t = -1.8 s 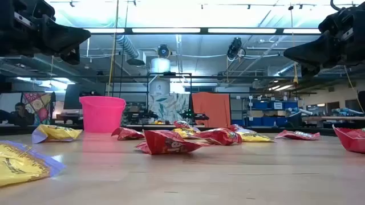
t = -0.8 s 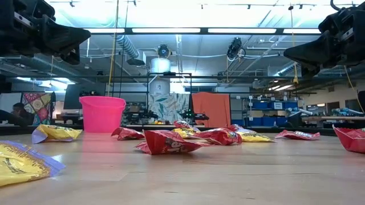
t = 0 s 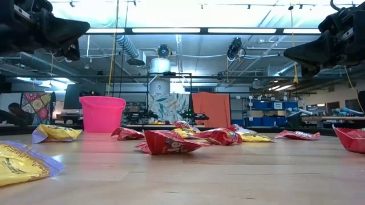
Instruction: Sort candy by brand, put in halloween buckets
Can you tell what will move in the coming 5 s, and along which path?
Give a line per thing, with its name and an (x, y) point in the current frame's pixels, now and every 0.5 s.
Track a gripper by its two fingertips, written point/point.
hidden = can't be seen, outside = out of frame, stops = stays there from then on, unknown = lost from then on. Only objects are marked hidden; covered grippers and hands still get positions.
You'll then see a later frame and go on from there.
yellow candy packet with purple ends: (56, 134) (56, 134) (56, 134) (56, 134) (56, 134) (56, 134) (56, 134) (54, 134) (47, 135) (67, 111) (119, 60)
robot's left gripper: (89, 27)/(89, 26) (94, 34)/(93, 34) (122, 20)/(122, 20) (129, 64)/(129, 64) (96, 100)/(97, 99) (70, 104)/(79, 104) (54, 114)/(60, 116) (61, 126)/(66, 128) (50, 141)/(52, 146) (70, 122)/(70, 122) (132, 52)/(132, 52)
robot's right gripper: (286, 53)/(284, 55) (286, 50)/(284, 52) (282, 46)/(282, 47) (283, 42)/(282, 44) (284, 40)/(283, 41) stops

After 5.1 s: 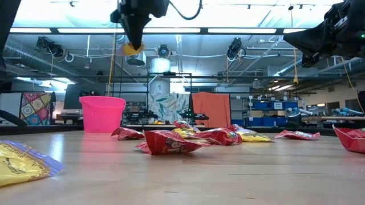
yellow candy packet with purple ends: (131, 49) (121, 67) (112, 79) (106, 89) (103, 97) hidden hidden hidden hidden hidden hidden
robot's left gripper: (137, 51)/(137, 51) (125, 68)/(125, 68) (116, 81)/(116, 81) (110, 91)/(110, 91) (107, 99)/(107, 99) (100, 97)/(105, 98) (126, 58)/(130, 58) (147, 52)/(152, 49) (156, 95)/(160, 96) (162, 114)/(168, 116) (160, 120)/(168, 123)

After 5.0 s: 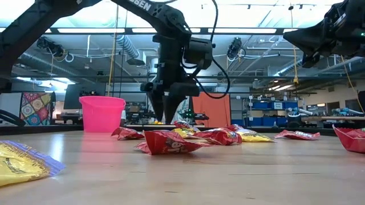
small orange candy packet: hidden (155, 133) (158, 129) (162, 111) (164, 70) (147, 74) (130, 79) hidden hidden hidden hidden
robot's left gripper: (160, 120)/(168, 123) (156, 131)/(164, 134) (157, 134)/(162, 136) (164, 103)/(164, 103) (162, 69)/(162, 69) (133, 57)/(133, 57) (132, 78)/(132, 78) (110, 89)/(110, 89) (108, 101)/(108, 101) (102, 98)/(107, 99) (122, 51)/(127, 49)

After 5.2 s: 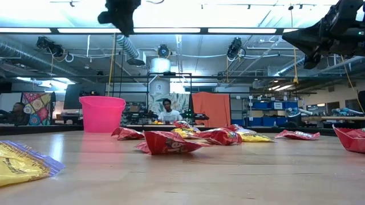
yellow candy packet with purple ends: (21, 163) (21, 163) (21, 163) (21, 163) (21, 163) (17, 155) (15, 130) (35, 91) (138, 46) (168, 47) (157, 59)
robot's left gripper: (128, 37)/(133, 34) outside (95, 37)/(79, 25) (56, 102)/outside (57, 133)/outside (33, 151)/outside outside outside (154, 38)/(154, 38) (173, 50)/(173, 50) (155, 62)/(155, 62)
robot's right gripper: (283, 36)/(283, 37) (284, 36)/(283, 37) (283, 39)/(282, 40) (285, 36)/(284, 38) (286, 35)/(285, 36) stops

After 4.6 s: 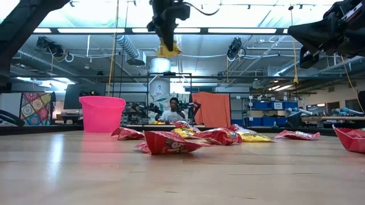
yellow candy packet with purple ends: (169, 49) (154, 62) (139, 74) (118, 88) (105, 95) hidden hidden hidden hidden hidden hidden
robot's left gripper: (170, 51)/(170, 51) (151, 64)/(151, 64) (139, 76)/(139, 76) (117, 89)/(117, 89) (105, 99)/(105, 99) (97, 98)/(100, 99) (113, 64)/(118, 61) (126, 73)/(131, 71) (123, 111)/(127, 113) (135, 121)/(141, 124) (126, 134)/(131, 137)
robot's right gripper: (289, 31)/(288, 32) (286, 33)/(285, 35) (284, 35)/(284, 37) (283, 37)/(283, 39) (283, 37)/(283, 39) (283, 37)/(283, 39) (284, 37)/(283, 38) (287, 33)/(286, 35) (291, 30)/(290, 31) stops

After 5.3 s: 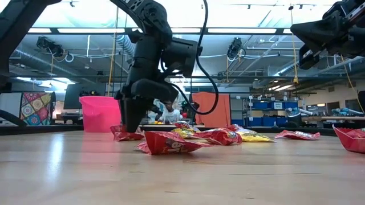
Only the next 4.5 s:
red Skittles packet: (127, 133) (129, 99) (92, 35) (14, 13) hidden hidden hidden hidden hidden hidden
robot's left gripper: (127, 135)/(129, 136) (131, 96)/(131, 96) (93, 36)/(94, 36) (14, 15)/(14, 14) outside outside outside outside (131, 34)/(142, 25) (148, 109)/(160, 101)

